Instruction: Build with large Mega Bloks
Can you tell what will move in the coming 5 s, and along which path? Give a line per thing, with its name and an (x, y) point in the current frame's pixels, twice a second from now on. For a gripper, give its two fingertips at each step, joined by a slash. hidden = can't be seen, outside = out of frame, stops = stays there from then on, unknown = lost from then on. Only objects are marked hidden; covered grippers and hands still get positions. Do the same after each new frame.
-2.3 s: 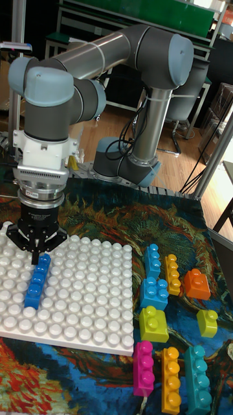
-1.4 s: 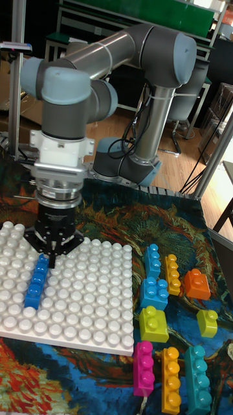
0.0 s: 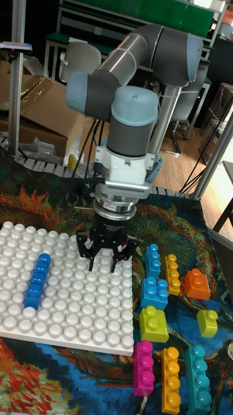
black two-finger gripper: (90, 270)/(112, 272) (108, 278)/(131, 280) (125, 286)/(149, 288) (143, 294)/(167, 296) (144, 292)/(169, 294) (145, 291)/(171, 293) (146, 289)/(172, 291) (144, 287)/(171, 290) (143, 286)/(170, 289) (142, 284)/(170, 288) (145, 285)/(173, 290)

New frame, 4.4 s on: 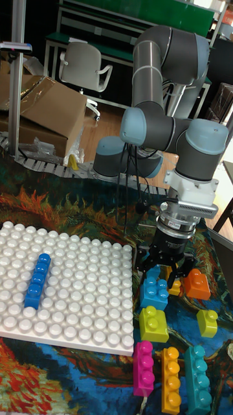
black two-finger gripper: (142, 284)/(170, 288) (144, 285)/(172, 289) (147, 285)/(174, 290) (147, 286)/(174, 290) (145, 287)/(172, 290) (144, 289)/(171, 292) (143, 290)/(170, 293) (142, 288)/(170, 292) (142, 287)/(169, 291) (144, 289)/(169, 292) (146, 291)/(169, 293)

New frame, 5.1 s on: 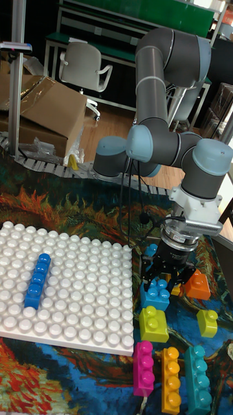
light blue square four-stud block: (155, 295) (157, 291) (158, 287) (157, 280) (145, 266) (128, 257) (112, 250) (102, 246) (92, 242) (84, 240) (80, 241)
black two-finger gripper: (146, 291)/(169, 293) (147, 287)/(170, 289) (149, 282)/(172, 284) (148, 275)/(171, 278) (136, 261)/(159, 263) (118, 253)/(142, 255) (101, 245)/(125, 248) (91, 241)/(115, 244) (81, 237)/(105, 240) (73, 235)/(97, 238) (69, 236)/(93, 239)

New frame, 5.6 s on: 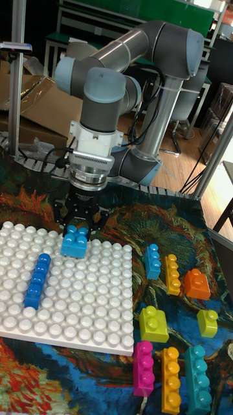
light blue square four-stud block: (75, 242) (72, 241) (69, 240) (67, 241) (67, 242) stops
black two-finger gripper: (64, 237)/(88, 240) (61, 236)/(85, 238) (58, 236)/(82, 237) (55, 237)/(79, 239) (56, 238)/(80, 241) (56, 239)/(81, 242) stops

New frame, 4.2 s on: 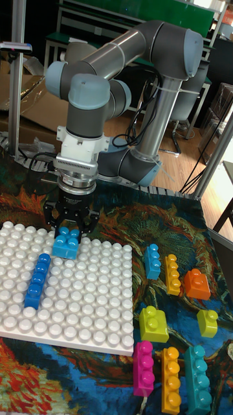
light blue square four-stud block: (66, 243) (66, 244) (66, 244) (67, 245) (66, 247) (65, 249) (65, 251) (64, 252) stops
white studded baseplate: (63, 288) (62, 288) (62, 289) (62, 290) (62, 291) (62, 293) (62, 295) (62, 296) stops
dark blue long four-stud block: (37, 282) (37, 282) (37, 282) (37, 283) (37, 285) (36, 288) (36, 290) (36, 292) (36, 294) stops
black two-finger gripper: (55, 239)/(79, 243) (55, 239)/(79, 243) (56, 240)/(80, 244) (56, 241)/(80, 245) (55, 243)/(79, 247) (55, 245)/(79, 248) (54, 246)/(78, 250) (52, 248)/(77, 250) (51, 249)/(76, 251) (52, 247)/(76, 248) (53, 244)/(75, 245)

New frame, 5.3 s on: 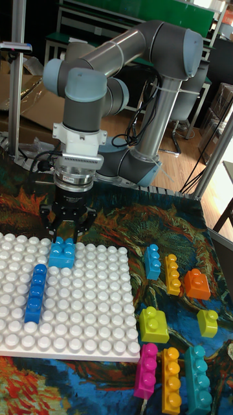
black two-finger gripper: (54, 243)/(75, 244) (58, 245)/(73, 246) (63, 248)/(71, 248) (66, 249)/(69, 250) (64, 247)/(67, 247) (62, 246)/(65, 246) (60, 245)/(63, 246) (58, 245)/(61, 245) (58, 245)/(61, 246) (59, 245)/(62, 246) (60, 243)/(62, 243)

